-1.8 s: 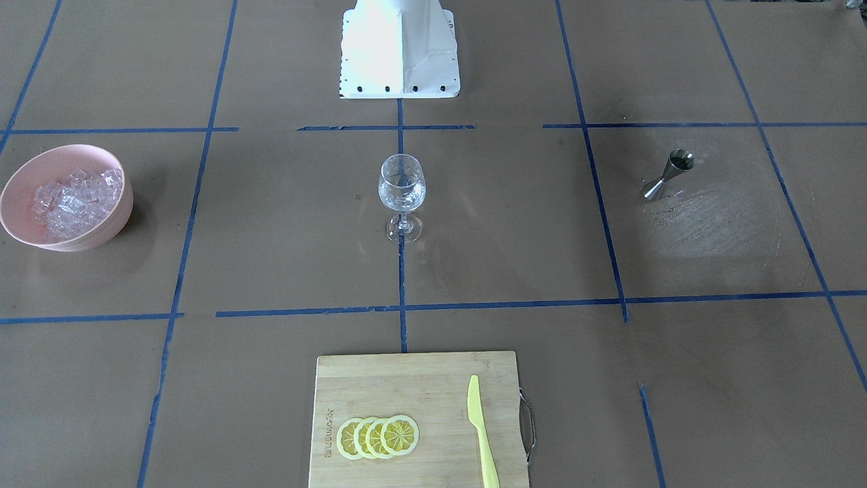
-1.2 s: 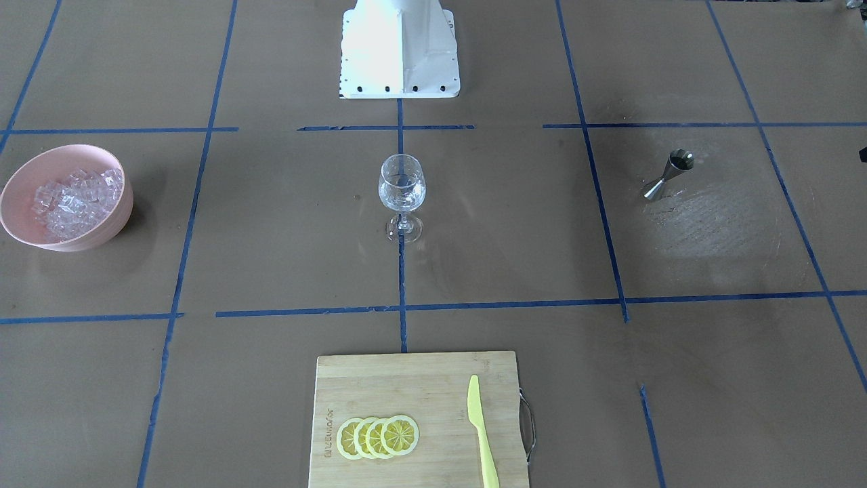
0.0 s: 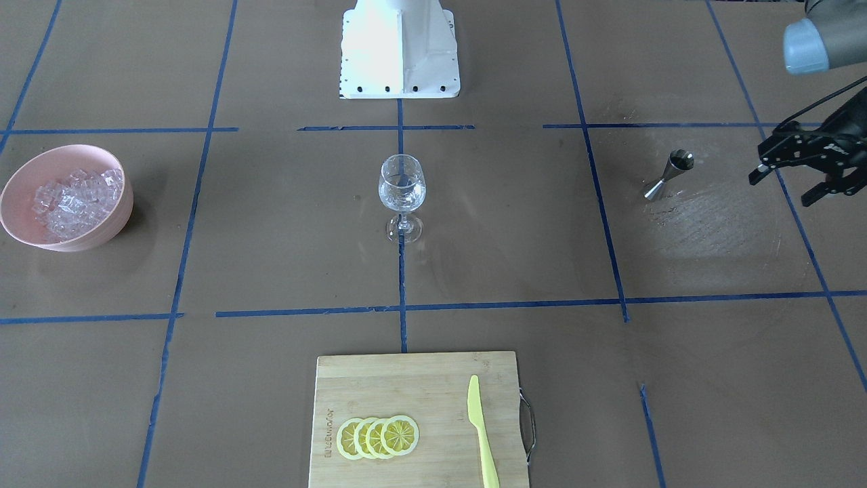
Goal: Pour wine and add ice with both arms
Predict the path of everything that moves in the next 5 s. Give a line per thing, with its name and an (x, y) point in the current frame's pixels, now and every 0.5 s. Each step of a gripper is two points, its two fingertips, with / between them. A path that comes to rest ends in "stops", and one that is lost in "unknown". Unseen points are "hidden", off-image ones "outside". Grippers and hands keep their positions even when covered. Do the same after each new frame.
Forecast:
robot's left gripper: (804, 200)/(754, 180) (737, 181)/(685, 166) (735, 147)/(687, 131) (745, 149)/(696, 137) (727, 152)/(680, 143) (718, 153)/(670, 147) (709, 153)/(662, 147) (702, 158)/(657, 154) (693, 168)/(649, 164) (681, 178)/(640, 174) (682, 180)/(643, 176)

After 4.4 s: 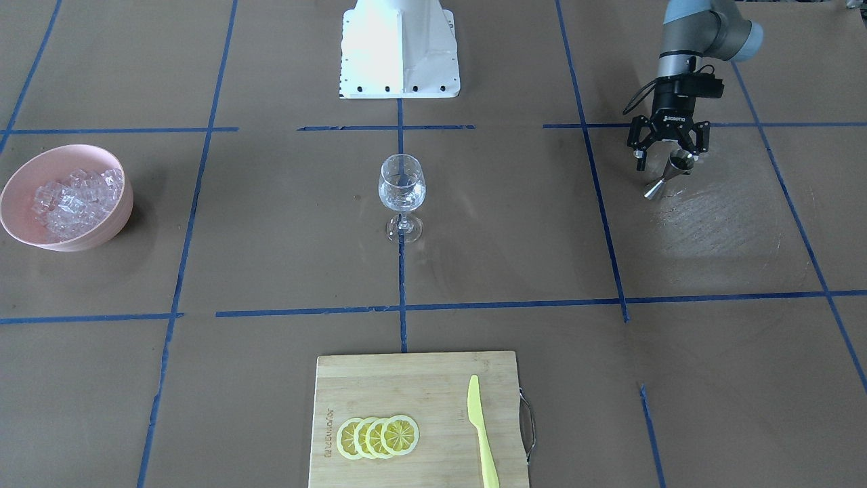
steel jigger: (669, 174) (669, 174) (669, 174) (669, 174) (669, 174) (670, 173) (672, 172) (673, 164) (640, 153) (589, 143) (548, 141)
robot's left gripper: (684, 176)/(642, 172) (679, 179)/(640, 176) (686, 183)/(647, 181) (689, 186)/(656, 185) (691, 186)/(660, 185) (686, 188)/(657, 187) (677, 190)/(662, 189) (674, 185)/(664, 184) (650, 167)/(639, 165) (584, 162)/(573, 158) (544, 157)/(532, 154)

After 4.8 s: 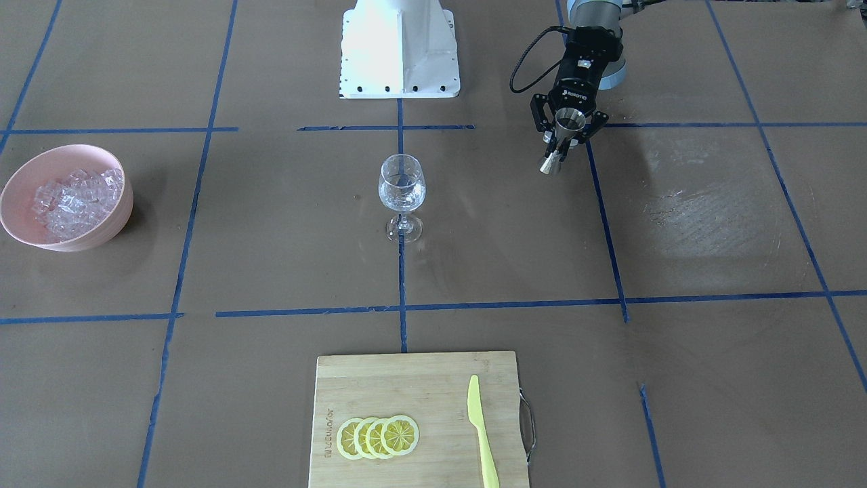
steel jigger: (562, 138) (532, 144) (501, 150) (476, 155) (465, 158) (453, 161) (449, 163) (447, 166) (446, 168) (450, 168) (454, 168)
robot's left gripper: (561, 158)/(550, 154) (532, 163)/(521, 159) (502, 179)/(490, 176) (475, 175)/(465, 171) (459, 175)/(451, 171) (456, 179)/(449, 175) (453, 182)/(447, 178) (451, 183)/(446, 180) (448, 186)/(446, 183) (450, 188)/(451, 186) (451, 189)/(454, 187)

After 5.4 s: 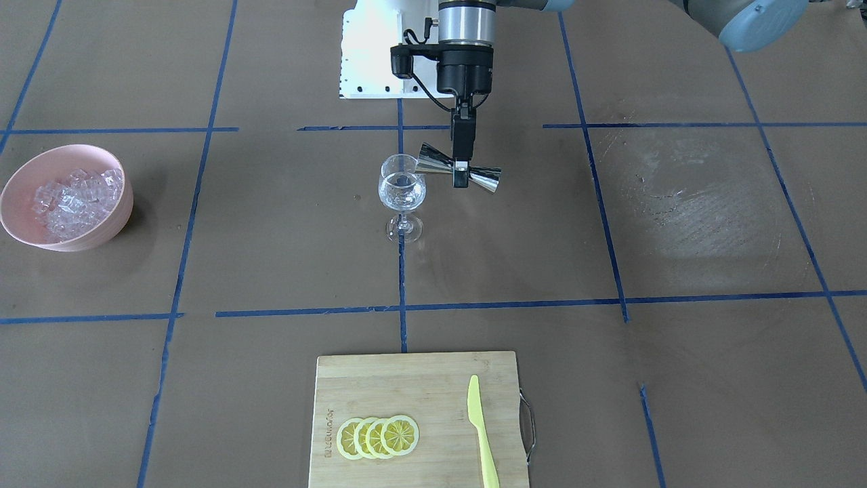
steel jigger: (458, 168) (511, 166) (572, 165) (648, 167) (676, 173) (684, 174) (683, 172) (683, 168) (684, 164) stops
robot's left gripper: (461, 186)/(461, 184) (517, 182)/(509, 181) (580, 184)/(569, 183) (653, 187)/(640, 186) (685, 191)/(673, 189) (682, 194)/(671, 192) (683, 188)/(672, 187) (688, 183)/(677, 182) (682, 180)/(672, 179) stops

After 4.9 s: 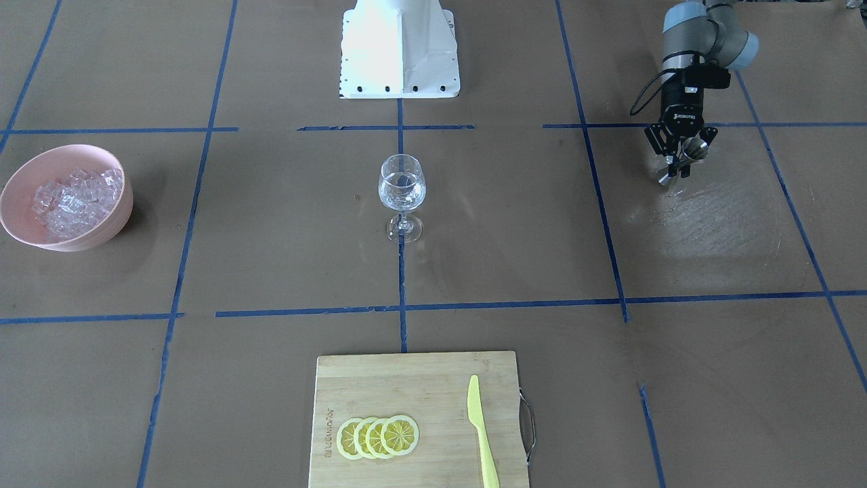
robot's left gripper: (684, 178)/(674, 177) (681, 176)/(670, 176) (678, 176)/(668, 175) (676, 176)/(666, 175) (685, 173)/(654, 170) (689, 170)/(654, 164) (675, 165)/(642, 156) (676, 161)/(644, 151) (681, 156)/(649, 146) (699, 150)/(666, 140) (725, 153)/(692, 144)

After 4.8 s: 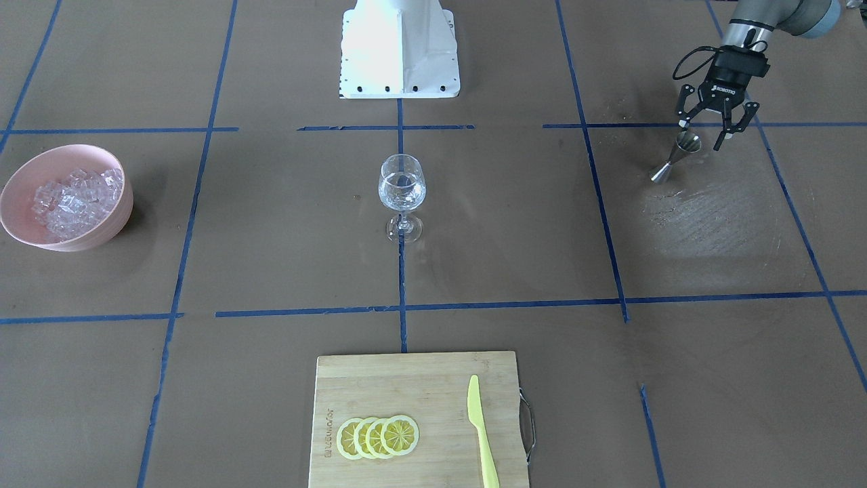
robot's left gripper: (713, 151)/(681, 142) (734, 154)/(699, 146) (749, 159)/(714, 150) (756, 165)/(721, 155) (766, 171)/(731, 160) (796, 170)/(757, 156) (826, 171)/(782, 159) (821, 181)/(779, 171) (804, 176)/(765, 166) (794, 168)/(757, 159) (794, 167)/(757, 158)
robot's right gripper: outside outside outside outside outside outside (39, 216)/outside (45, 220)/outside (67, 211)/(22, 205) (82, 203)/(40, 195) (78, 204)/(45, 197)

